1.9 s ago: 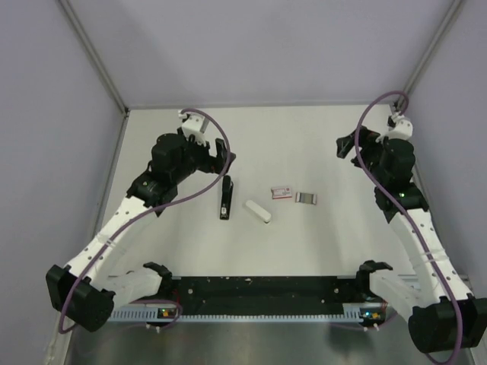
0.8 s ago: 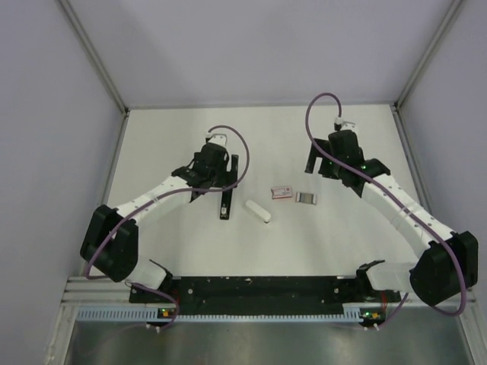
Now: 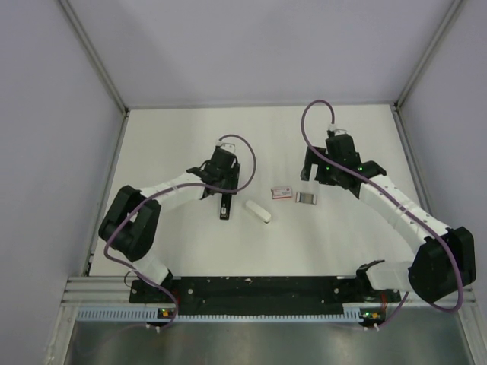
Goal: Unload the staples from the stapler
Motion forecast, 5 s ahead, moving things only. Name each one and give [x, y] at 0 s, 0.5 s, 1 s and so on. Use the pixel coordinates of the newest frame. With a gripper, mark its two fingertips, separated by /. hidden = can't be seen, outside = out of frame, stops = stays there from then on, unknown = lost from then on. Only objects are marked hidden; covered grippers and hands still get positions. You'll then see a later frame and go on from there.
black stapler: [226, 198] [227, 197] [232, 194] [246, 194] [259, 213] [261, 225] [261, 226] [258, 226] [256, 227] [252, 224] [246, 221]
robot's left gripper: [218, 185]/[234, 188] [226, 185]/[233, 187] [228, 181]/[236, 183] [242, 182]/[249, 185] [257, 199]/[260, 205] [261, 211]/[262, 217] [261, 212]/[262, 218] [261, 214]/[262, 221] [263, 212]/[263, 219] [261, 206]/[262, 213] [256, 203]/[258, 210]
robot's right gripper: [302, 174]/[328, 178] [302, 176]/[328, 179] [299, 175]/[323, 176] [289, 178]/[310, 169] [280, 200]/[290, 182] [272, 207]/[276, 191] [268, 214]/[271, 200] [267, 214]/[267, 213] [269, 216]/[269, 215] [267, 213]/[268, 212] [262, 213]/[262, 212]

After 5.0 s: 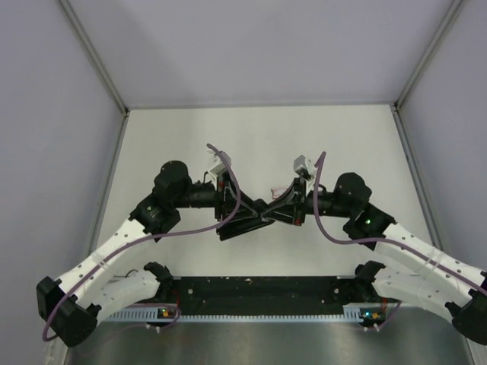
black stapler: [246, 221] [233, 214] [231, 209] [229, 199] [225, 193] [221, 196] [217, 194] [213, 195] [209, 195] [207, 192] [207, 182]
robot's left gripper: [256, 203]/[257, 209] [243, 177]/[245, 184] [240, 171]/[242, 177] [225, 160]/[231, 164] [219, 164]/[226, 166] [215, 169]/[222, 171] [210, 166]/[218, 167] [205, 164]/[212, 164] [205, 157]/[213, 156] [205, 149]/[213, 148] [202, 145]/[210, 145]
robot's right gripper: [262, 213]/[262, 212] [257, 242]/[258, 241] [257, 244]/[257, 243] [242, 236]/[243, 236] [228, 225]/[228, 225] [236, 204]/[236, 204] [230, 206]/[230, 206] [219, 208]/[219, 207] [207, 210]/[207, 210] [203, 203]/[203, 203] [214, 192]/[214, 192]

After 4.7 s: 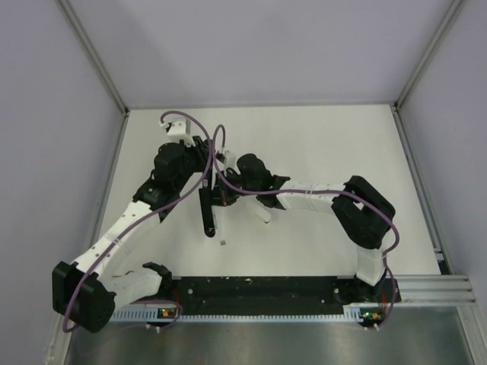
black stapler: [206, 190] [208, 175] [209, 167] [210, 168] [219, 176] [216, 174] [207, 167] [199, 162] [201, 167] stops
robot's left gripper: [205, 149]/[213, 149] [199, 142]/[207, 142] [198, 140]/[206, 140] [199, 142]/[206, 142] [212, 161]/[219, 162] [211, 163]/[219, 163] [201, 145]/[210, 145] [194, 153]/[202, 152] [192, 153]/[206, 153] [214, 140]/[231, 147] [258, 191]/[263, 209]
robot's right gripper: [204, 204]/[204, 204] [227, 175]/[227, 175] [238, 193]/[238, 193] [225, 201]/[226, 200] [223, 173]/[224, 173] [239, 178]/[239, 177] [263, 184]/[263, 184] [268, 197]/[268, 197] [264, 201]/[269, 199] [275, 202]/[289, 196] [297, 213]/[314, 202]

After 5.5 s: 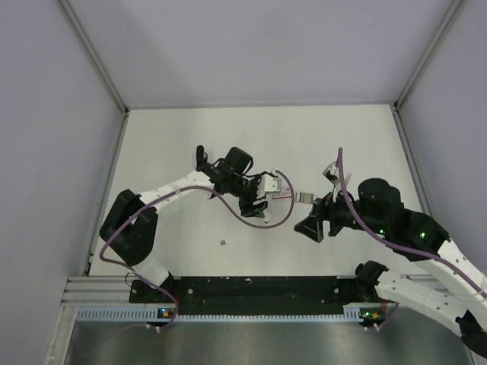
white stapler: [258, 211] [258, 211] [258, 211] [258, 210] [260, 206] [267, 202] [264, 223] [263, 231] [264, 230] [265, 228] [263, 222]
robot's left gripper: [265, 198]/[264, 216] [264, 202]/[262, 219] [267, 207]/[265, 222] [266, 209]/[265, 217] [267, 205]/[267, 213] [275, 198]/[276, 206] [273, 216]/[273, 224] [274, 222]/[274, 229] [276, 221]/[274, 228] [277, 218]/[276, 224] [277, 207]/[277, 214]
robot's right gripper: [295, 226]/[309, 214] [295, 233]/[308, 220] [293, 235]/[305, 221] [293, 235]/[305, 222] [294, 232]/[307, 219] [298, 224]/[309, 208] [290, 230]/[297, 215] [277, 228]/[281, 217] [276, 226]/[278, 221] [277, 224]/[277, 223] [275, 218]/[275, 217]

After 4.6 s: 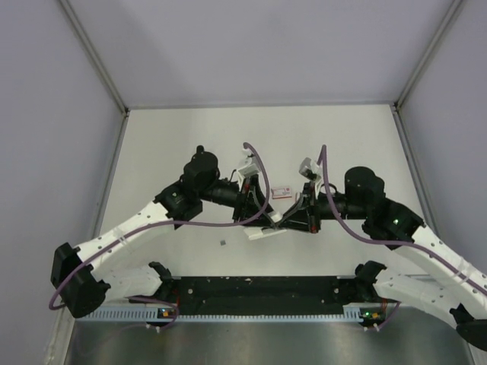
white stapler: [265, 227] [262, 221] [260, 208] [260, 188] [258, 189] [254, 194] [253, 192] [251, 190] [249, 188] [245, 187] [237, 189]
robot's left gripper: [277, 216]/[276, 223] [277, 205]/[277, 213] [274, 183]/[276, 191] [269, 162]/[273, 169] [266, 166]/[270, 174] [262, 177]/[265, 185] [259, 175]/[263, 182] [258, 172]/[263, 178] [257, 169]/[262, 175] [252, 164]/[259, 170] [248, 159]/[255, 163]
robot's right gripper: [277, 223]/[277, 222] [274, 217]/[275, 216] [265, 236]/[265, 235] [262, 252]/[262, 252] [263, 242]/[263, 242] [273, 227]/[274, 226] [275, 202]/[276, 202] [261, 189]/[261, 189] [257, 185]/[257, 185] [253, 189]/[253, 189] [240, 195]/[240, 195]

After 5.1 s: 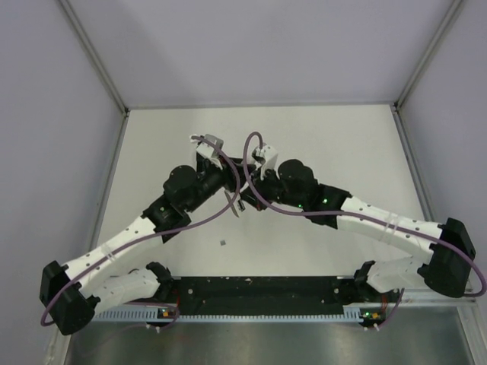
white stapler: [235, 191] [230, 193] [228, 192] [235, 180] [240, 174] [242, 174] [245, 174] [248, 172] [250, 170] hidden hidden
small gray staple strip: hidden [220, 224] [213, 231] stops
robot's left gripper: [248, 161]/[255, 165] [238, 162]/[246, 164] [235, 165]/[243, 167] [237, 162]/[245, 165] [239, 157]/[247, 159] [243, 157]/[250, 160] [248, 161]/[255, 164] [254, 162]/[261, 165] [256, 163]/[263, 166] [248, 161]/[256, 164] [222, 158]/[230, 158]
robot's right gripper: [238, 196]/[238, 196] [230, 195]/[230, 195] [229, 198]/[229, 198] [250, 183]/[250, 183] [263, 194]/[263, 193] [253, 186]/[253, 186] [249, 178]/[249, 178] [248, 183]/[248, 183] [248, 191]/[249, 191] [267, 191]/[268, 191] [277, 208]/[279, 207]

